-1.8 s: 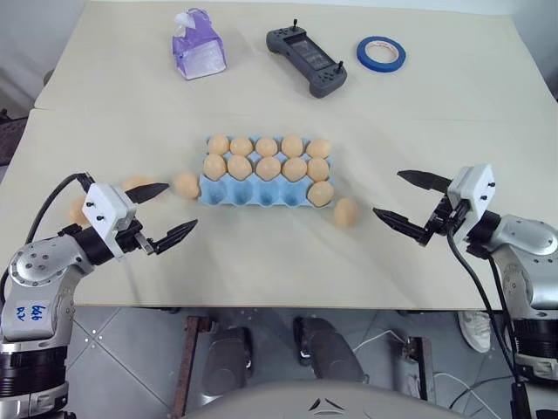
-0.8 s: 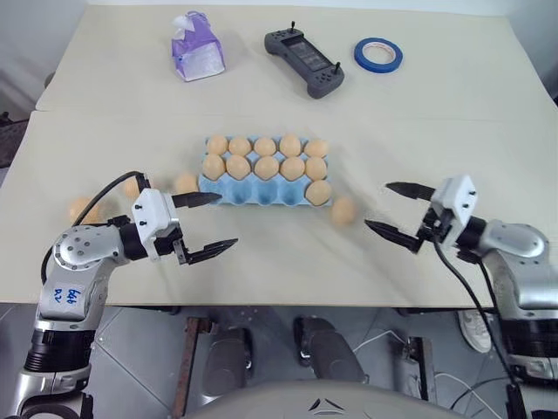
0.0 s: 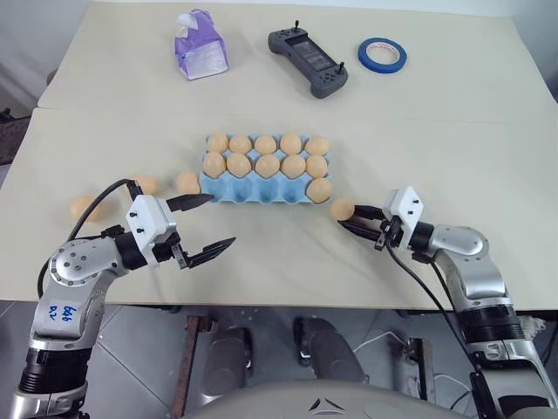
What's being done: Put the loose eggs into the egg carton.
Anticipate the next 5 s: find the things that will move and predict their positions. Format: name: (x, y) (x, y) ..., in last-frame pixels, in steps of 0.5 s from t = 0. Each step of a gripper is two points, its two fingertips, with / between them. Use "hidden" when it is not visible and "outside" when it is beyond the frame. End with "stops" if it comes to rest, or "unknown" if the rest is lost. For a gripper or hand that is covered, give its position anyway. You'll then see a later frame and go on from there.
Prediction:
brown egg: (342, 209) (332, 222) (300, 221) (267, 220) (242, 219) (222, 219) (206, 232) (201, 248) (203, 246) (214, 218) (283, 173)
left gripper: (214, 196)/(236, 237) (214, 197)/(237, 237) (207, 203)/(230, 243) (201, 210)/(223, 248) (181, 218)/(207, 254) (163, 224)/(191, 257) (160, 223)/(189, 255) (160, 221)/(189, 253) (162, 223)/(191, 255) (167, 224)/(195, 258) (199, 204)/(223, 244)
right gripper: (347, 209)/(337, 221) (357, 201)/(344, 230) (325, 203)/(315, 236) (294, 206)/(287, 242) (249, 206)/(246, 244) (211, 204)/(209, 243) (202, 210)/(202, 248) (205, 225)/(207, 260) (204, 230)/(206, 258) (216, 203)/(214, 232) (287, 161)/(278, 186)

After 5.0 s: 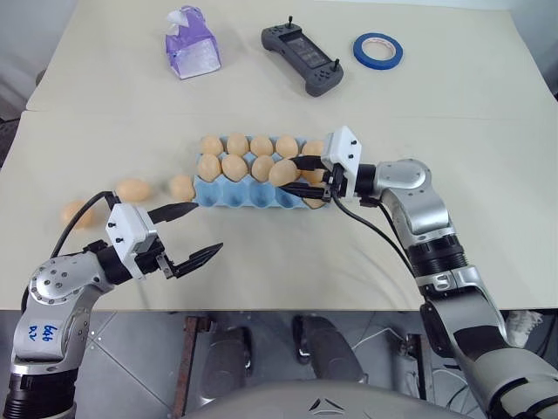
brown egg: (283, 173) (293, 188) (296, 192) stops
brown egg: (182, 188) (189, 185) (192, 183) (195, 182) (197, 181) (194, 177) (193, 175) (191, 173) (215, 166) (262, 176) (271, 188)
brown egg: (133, 190) (141, 187) (145, 183) (147, 181) hidden hidden hidden (132, 181) (135, 180) (128, 182) (130, 181)
brown egg: (78, 214) (85, 209) (90, 206) (93, 202) stops
left gripper: (199, 204)/(223, 244) (191, 204)/(218, 240) (147, 211)/(182, 236) (135, 178)/(175, 196) (173, 153)/(208, 171) (181, 159)/(210, 175) (181, 165)/(209, 179) (180, 171)/(206, 180) (206, 166)/(228, 176) (254, 175)/(269, 189) (261, 168)/(276, 205)
right gripper: (287, 161)/(278, 186) (307, 169)/(301, 207) (328, 191)/(318, 234) (328, 208)/(316, 250) (324, 210)/(311, 251) (326, 209)/(313, 251) (326, 210)/(314, 251) (324, 212)/(312, 252) (325, 216)/(313, 255) (340, 217)/(325, 255) (338, 204)/(322, 244)

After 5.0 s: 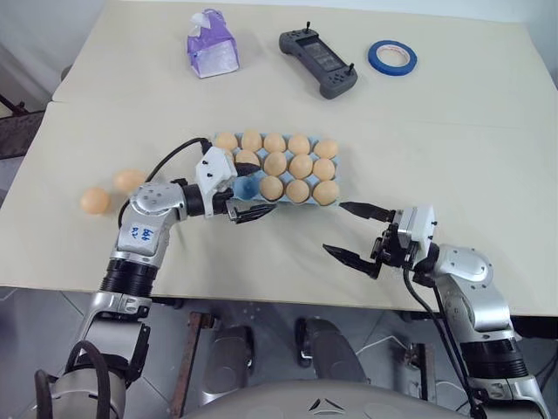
brown egg: (130, 181) (134, 180) (137, 179) (135, 179) (140, 178) (192, 168) (240, 176) (252, 184) (254, 184) (251, 185) (248, 185)
brown egg: (95, 201) (100, 198) (102, 196) (98, 198) (79, 203) (53, 210) (35, 216) (20, 222) (8, 227) (3, 231) (4, 230)
left gripper: (261, 168)/(276, 205) (160, 187)/(194, 215) (100, 159)/(146, 171) (105, 152)/(148, 158) (135, 159)/(165, 164) (196, 154)/(215, 167) (241, 155)/(260, 183) (124, 184)/(156, 196) (0, 214)/(26, 211) (0, 217)/(4, 219) (0, 210)/(15, 206)
right gripper: (338, 204)/(322, 244) (314, 195)/(306, 240) (312, 197)/(305, 241) (313, 198)/(305, 241) (314, 197)/(305, 240) (315, 199)/(306, 242) (319, 203)/(307, 245) (313, 203)/(304, 246) (303, 201)/(298, 245) (300, 200)/(297, 244) (305, 201)/(300, 244)

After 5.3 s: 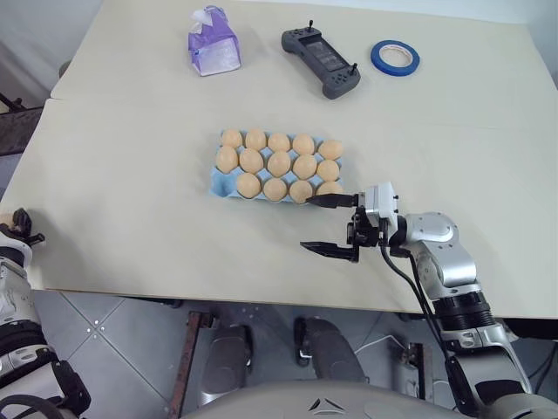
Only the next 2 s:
brown egg: (5, 223) (158, 149) (198, 162) (212, 174) (222, 180)
left gripper: (0, 210)/(22, 208) (167, 129)/(187, 141) (214, 147)/(226, 161) (196, 165)/(213, 186) (166, 179)/(190, 208)
right gripper: (305, 200)/(300, 243) (325, 200)/(315, 240) (330, 209)/(318, 249) stops

